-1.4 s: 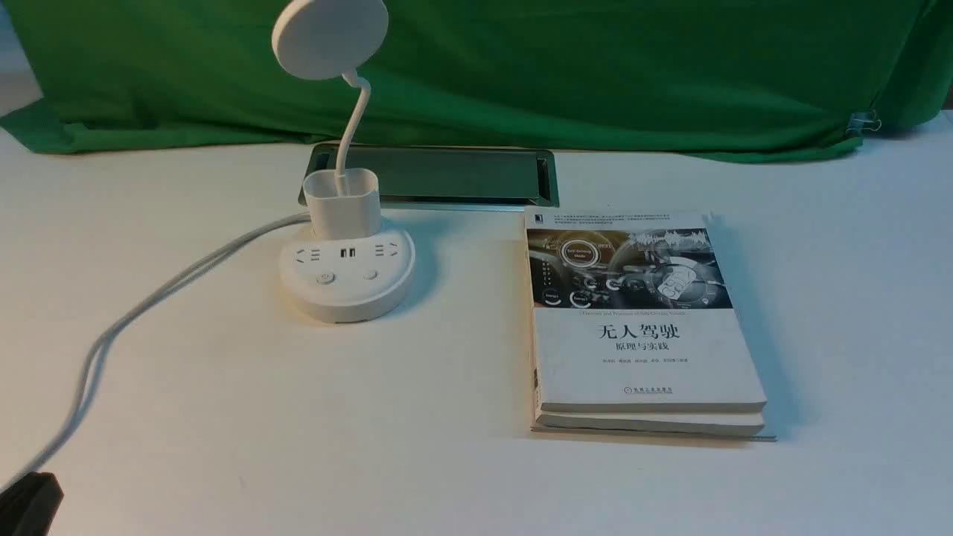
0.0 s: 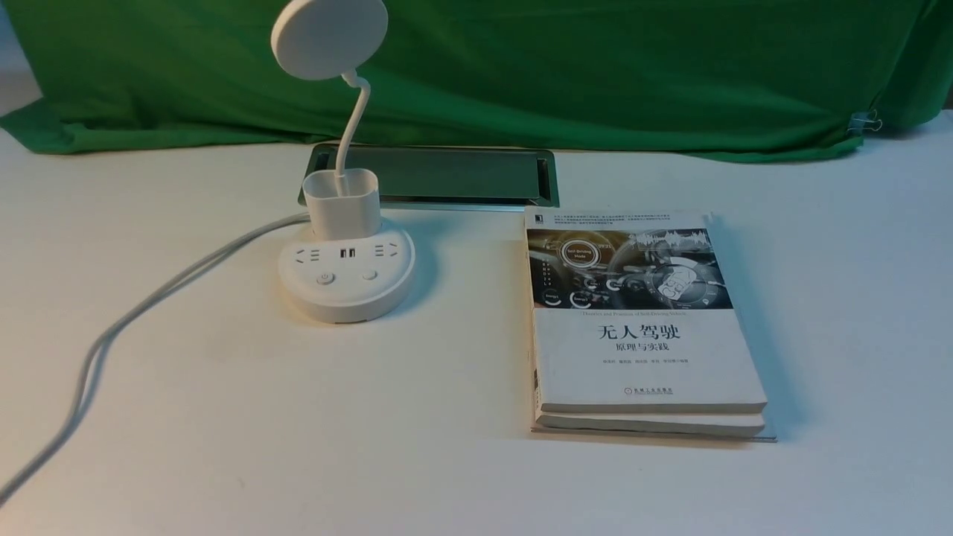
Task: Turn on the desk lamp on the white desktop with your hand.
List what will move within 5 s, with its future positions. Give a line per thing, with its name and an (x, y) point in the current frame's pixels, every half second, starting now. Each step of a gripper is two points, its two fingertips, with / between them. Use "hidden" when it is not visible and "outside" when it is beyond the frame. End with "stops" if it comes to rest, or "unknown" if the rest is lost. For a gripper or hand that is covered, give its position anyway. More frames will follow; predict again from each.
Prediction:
robot's left gripper: outside outside (46, 321)/(50, 320) (321, 372)/(321, 372) (367, 242)/(368, 242) (371, 251)/(371, 251) (372, 255)/(372, 255) (372, 267)/(373, 267) (375, 263)/(375, 263) (395, 320)/(395, 320) (379, 316)/(379, 317)

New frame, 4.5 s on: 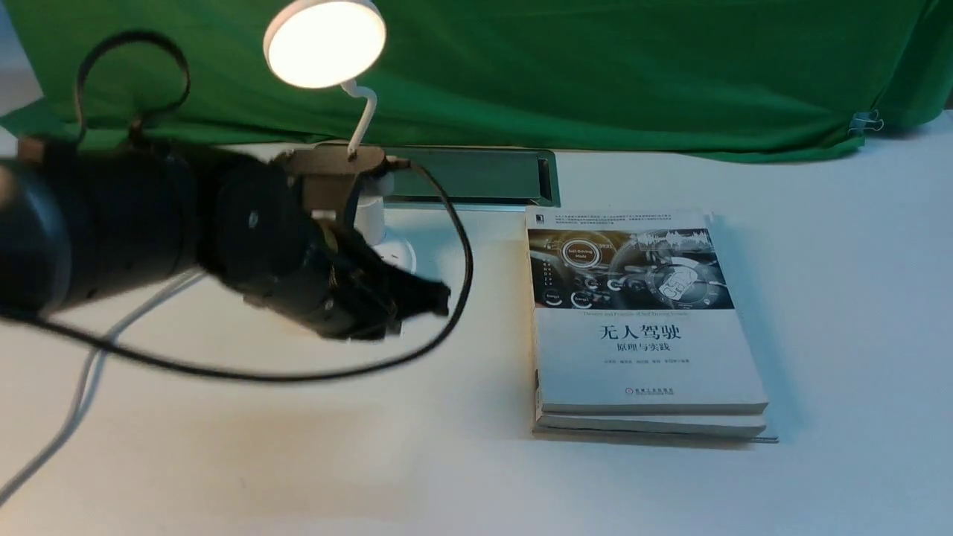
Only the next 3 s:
robot's left gripper: (395, 320)/(395, 320) (379, 316)/(379, 317) (235, 291)/(236, 291) (2, 333)/(3, 333) outside (20, 478)/(20, 478) (42, 481)/(43, 481)

